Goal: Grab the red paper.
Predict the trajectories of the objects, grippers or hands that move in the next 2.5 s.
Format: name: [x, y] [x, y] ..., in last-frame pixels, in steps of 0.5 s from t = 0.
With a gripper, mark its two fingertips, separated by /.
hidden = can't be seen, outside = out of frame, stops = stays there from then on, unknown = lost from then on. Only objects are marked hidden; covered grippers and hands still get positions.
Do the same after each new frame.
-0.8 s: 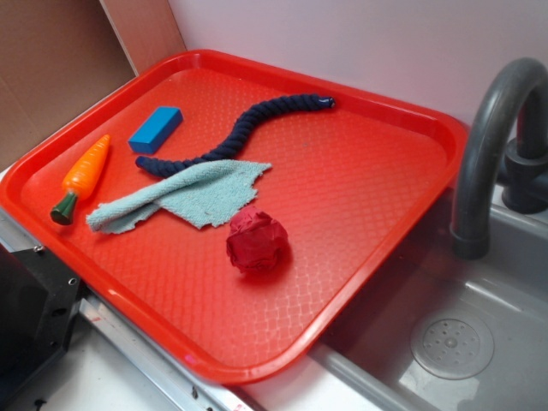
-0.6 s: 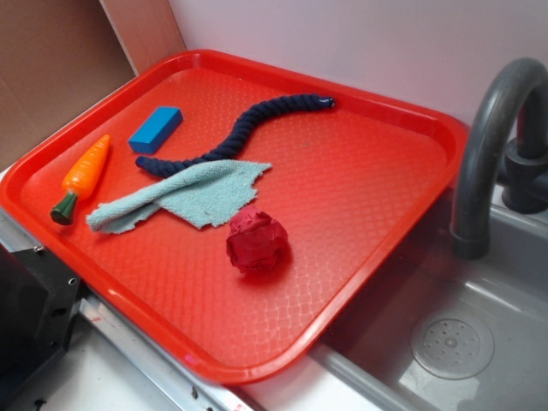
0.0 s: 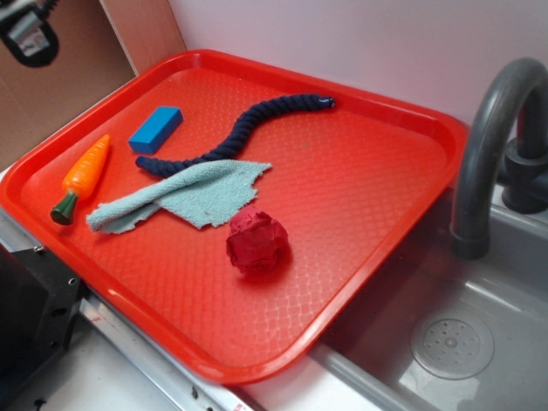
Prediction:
robot's right gripper: [21, 13]/[47, 46] [173, 68]/[164, 124] [217, 113]/[193, 168] [246, 170]/[217, 221] [268, 225]/[238, 277] [290, 234]/[269, 276]

